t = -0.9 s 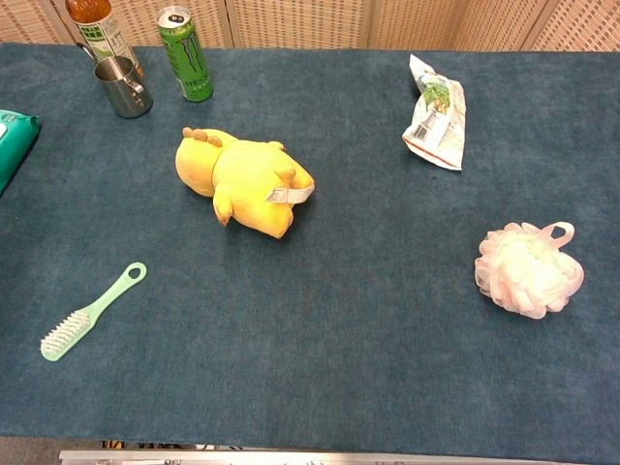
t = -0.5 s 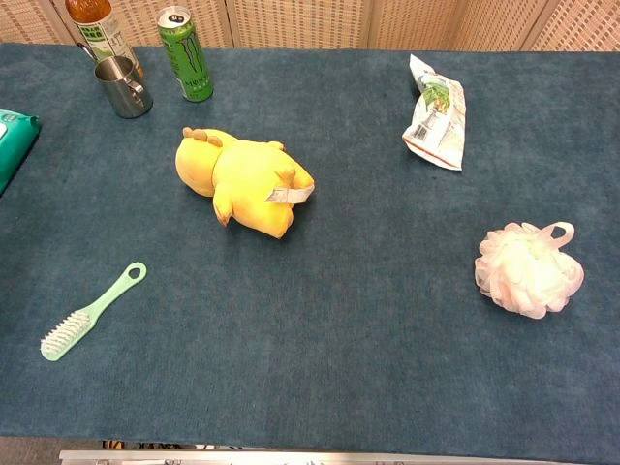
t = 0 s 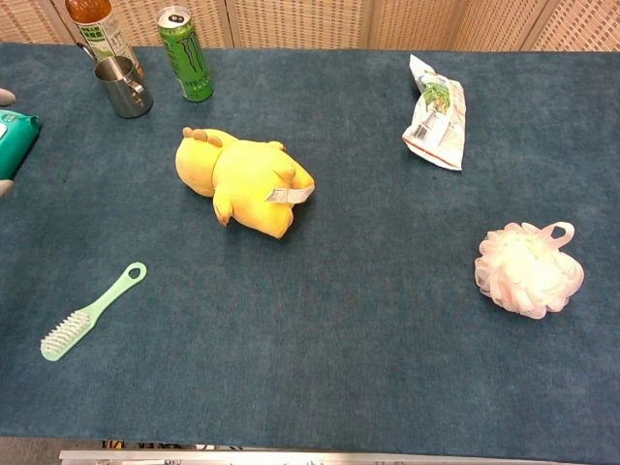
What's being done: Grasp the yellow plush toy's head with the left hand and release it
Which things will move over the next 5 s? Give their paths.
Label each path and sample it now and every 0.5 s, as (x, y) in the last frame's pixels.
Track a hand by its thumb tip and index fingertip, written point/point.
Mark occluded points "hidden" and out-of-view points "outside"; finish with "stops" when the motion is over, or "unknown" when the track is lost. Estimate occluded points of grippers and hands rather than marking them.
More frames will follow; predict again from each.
left robot hand: (12, 184)/(14, 99) (91, 144)/(103, 78) (118, 103)/(146, 86) (164, 118)/(177, 102) (201, 126)/(207, 110) (201, 153)/(209, 130) (206, 134)/(214, 110) (217, 139)/(222, 112) (209, 157)/(217, 127) (213, 146)/(220, 116) (212, 152)/(220, 122)

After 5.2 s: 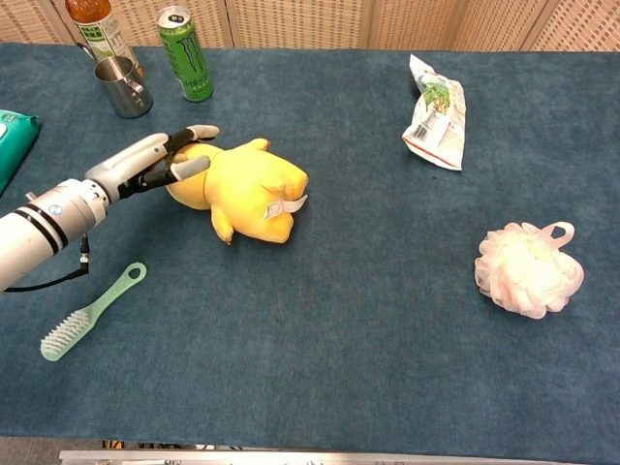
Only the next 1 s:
left robot hand: (208, 161)/(218, 131) (149, 144)/(159, 93) outside

